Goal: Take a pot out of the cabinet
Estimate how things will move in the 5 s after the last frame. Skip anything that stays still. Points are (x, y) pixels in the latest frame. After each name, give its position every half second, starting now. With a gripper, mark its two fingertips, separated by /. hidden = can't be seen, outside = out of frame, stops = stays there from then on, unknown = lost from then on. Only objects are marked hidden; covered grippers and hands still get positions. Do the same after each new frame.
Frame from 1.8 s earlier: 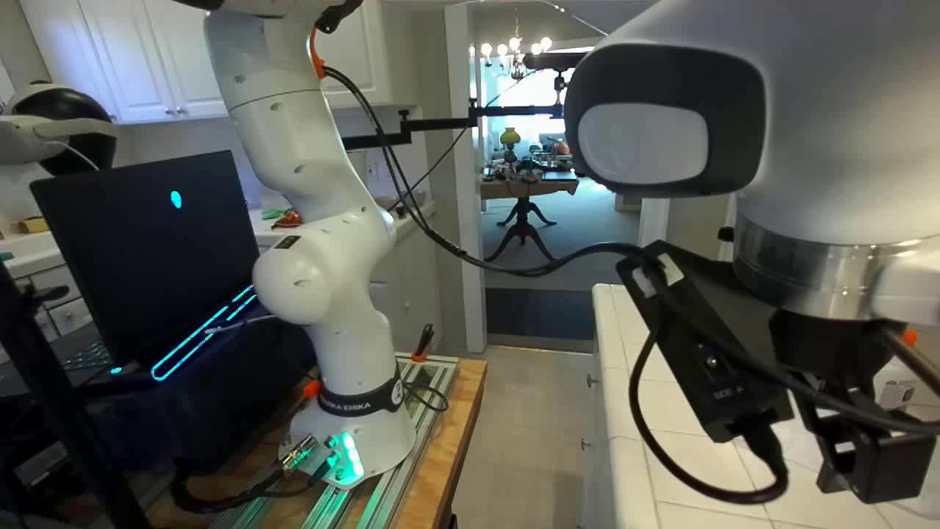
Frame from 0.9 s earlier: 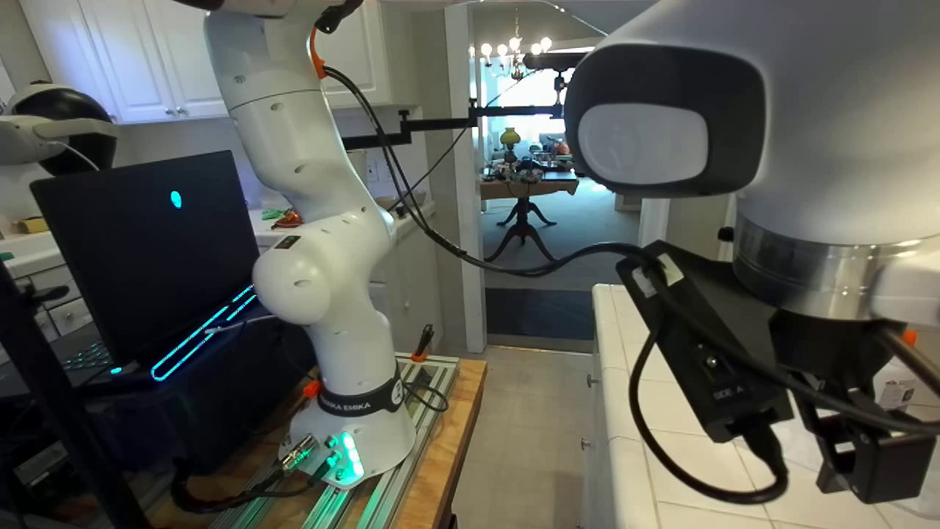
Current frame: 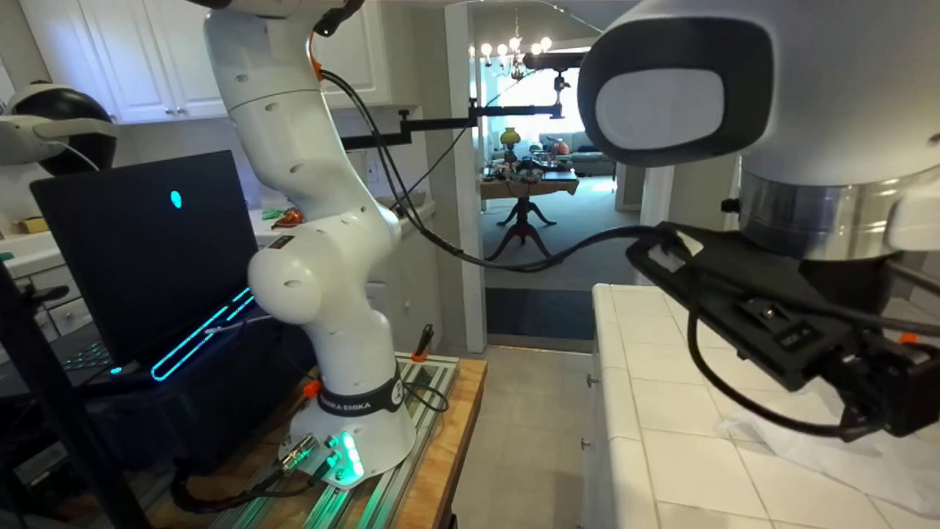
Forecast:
gripper: (846, 436)/(751, 361) outside/(817, 305) outside/(866, 212) outside/(909, 102) outside/(911, 84) outside outside outside outside outside outside

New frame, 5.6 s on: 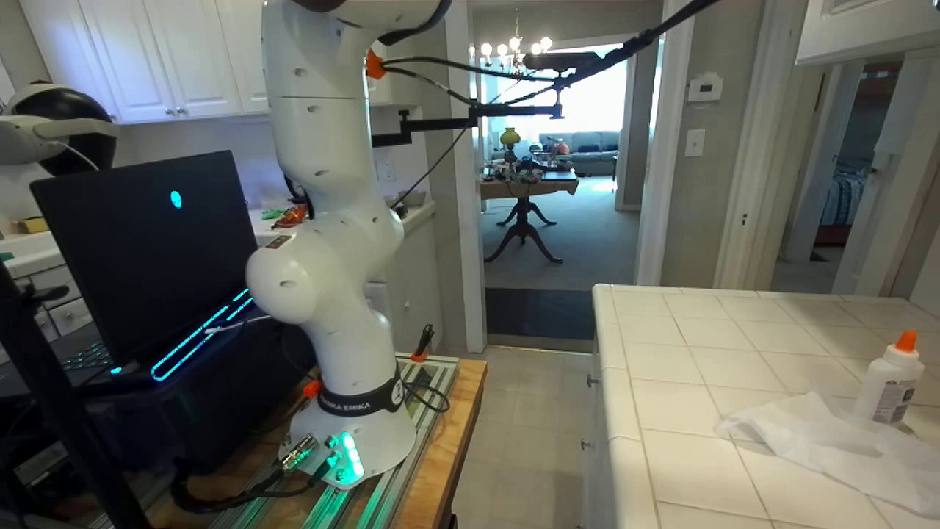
round metal pot: hidden hidden hidden hidden hidden hidden hidden hidden hidden (922, 163) (895, 257)
gripper: outside outside outside outside outside outside outside outside outside (895, 145)/(884, 147) (818, 232)/(809, 233)

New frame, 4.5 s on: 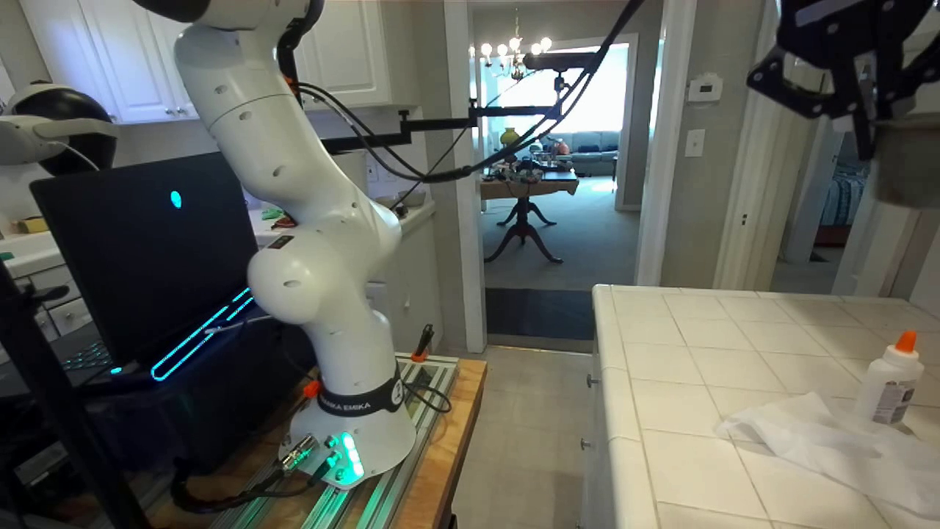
round metal pot: (922, 163) (893, 264) (882, 339) (883, 377) (897, 414) (897, 422) (897, 431) (899, 434) (899, 442) (892, 456) (882, 472)
gripper: (886, 152)/(875, 155) (816, 237)/(807, 237) (802, 297)/(794, 296) (806, 326)/(798, 325) (836, 365)/(829, 362) (836, 369)/(828, 366) (836, 369)/(828, 366) (839, 375)/(831, 373) (846, 376)/(839, 373) (852, 398)/(845, 394) (834, 416)/(828, 412)

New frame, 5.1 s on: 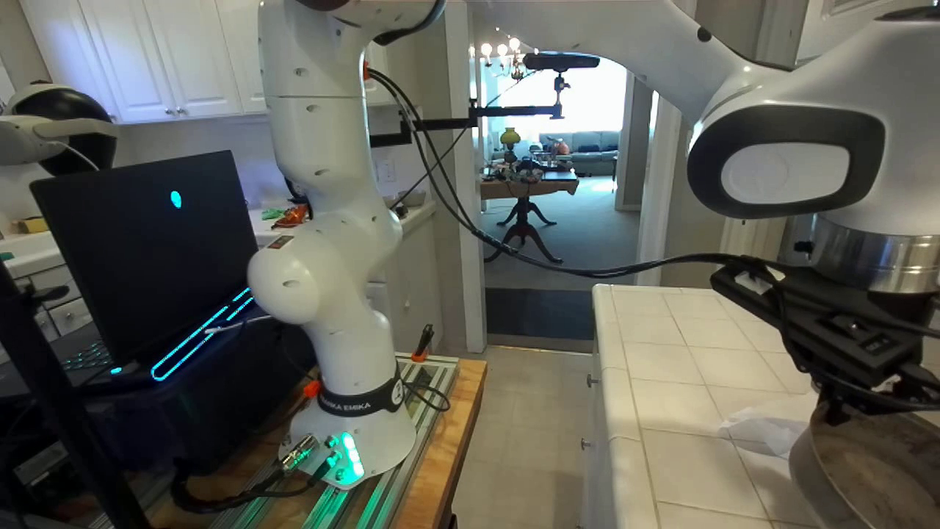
round metal pot: (878, 476) (884, 484) (884, 488) (884, 492) (884, 495) (884, 494) (888, 496) (892, 499) (892, 500) (887, 503) (881, 506)
gripper: (834, 421)/(829, 417) (844, 440)/(838, 435) (847, 455)/(842, 451) (848, 456)/(842, 451) (846, 459)/(840, 455) (844, 461)/(838, 456) (852, 469)/(846, 464) (861, 473)/(855, 468) (857, 480)/(851, 474) (852, 487)/(841, 476) (856, 516)/(810, 467)

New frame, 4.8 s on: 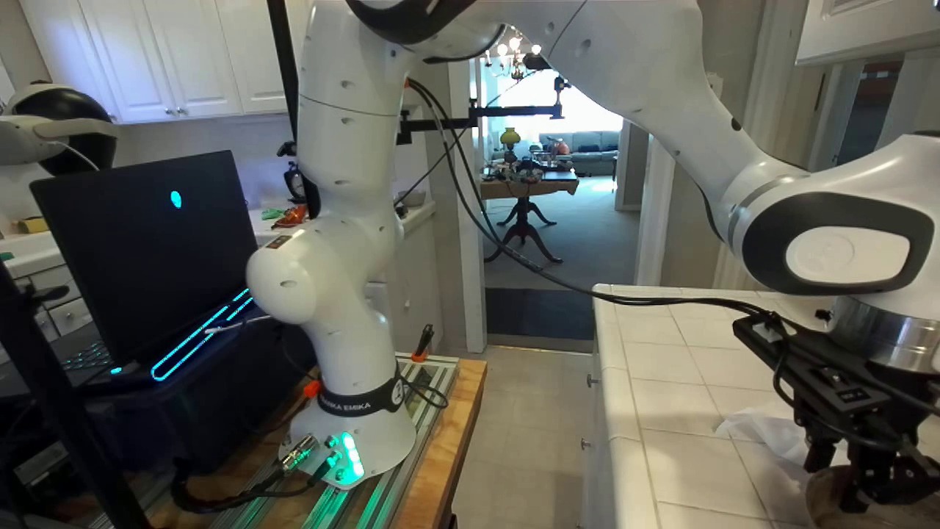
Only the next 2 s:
gripper: (849, 508)/(817, 474) (884, 518)/(814, 449) (887, 473)/(813, 410) (859, 424)/(806, 370) (844, 390)/(796, 341)

